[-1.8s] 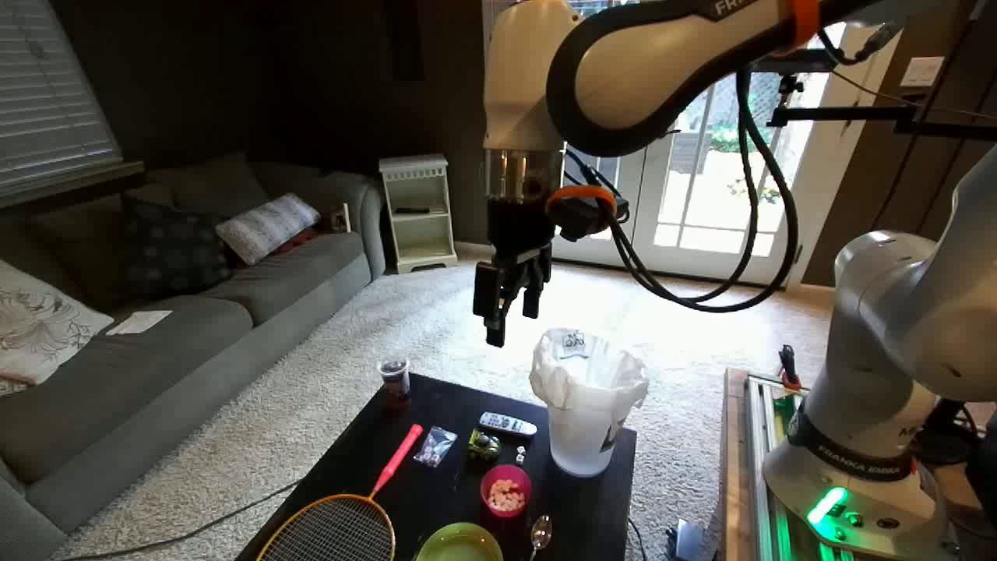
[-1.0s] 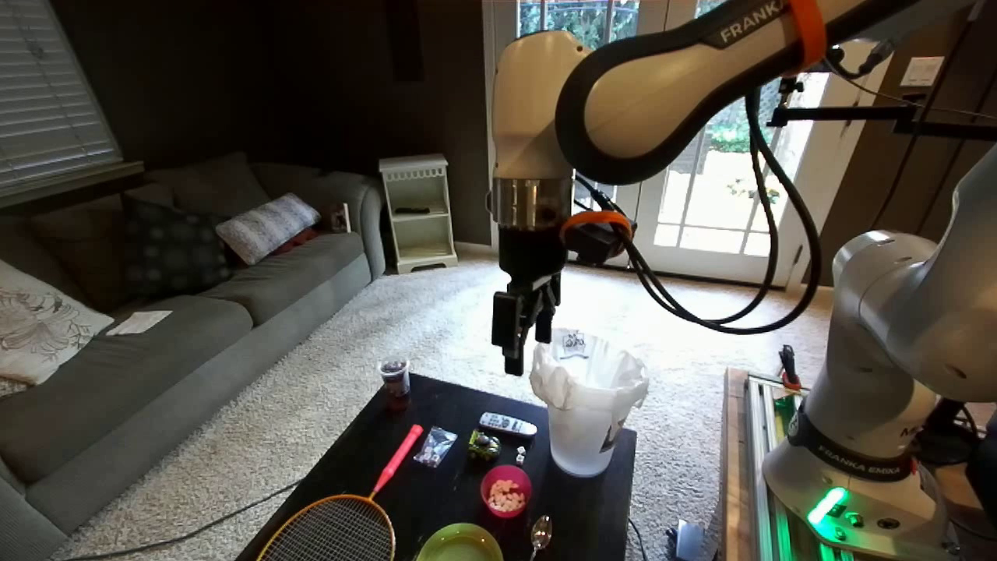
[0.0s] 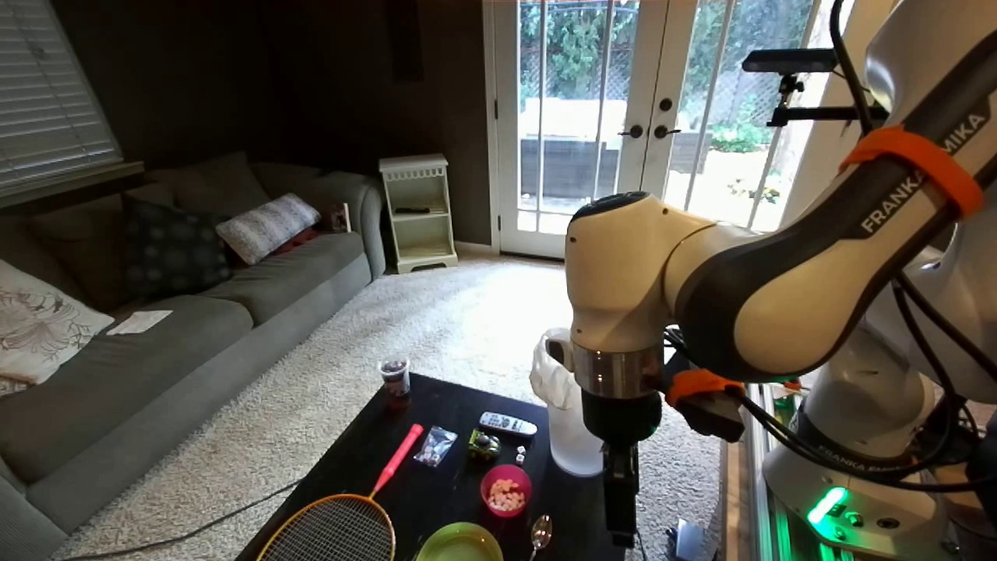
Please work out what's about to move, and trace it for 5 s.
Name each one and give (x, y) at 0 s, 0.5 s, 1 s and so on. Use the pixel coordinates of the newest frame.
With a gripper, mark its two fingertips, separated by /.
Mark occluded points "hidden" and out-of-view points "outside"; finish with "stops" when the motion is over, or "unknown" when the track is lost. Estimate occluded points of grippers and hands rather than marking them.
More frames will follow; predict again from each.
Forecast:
gripper: (622, 477)/(620, 537) (621, 477)/(619, 537) (623, 480)/(622, 541) outside outside outside outside outside outside outside outside

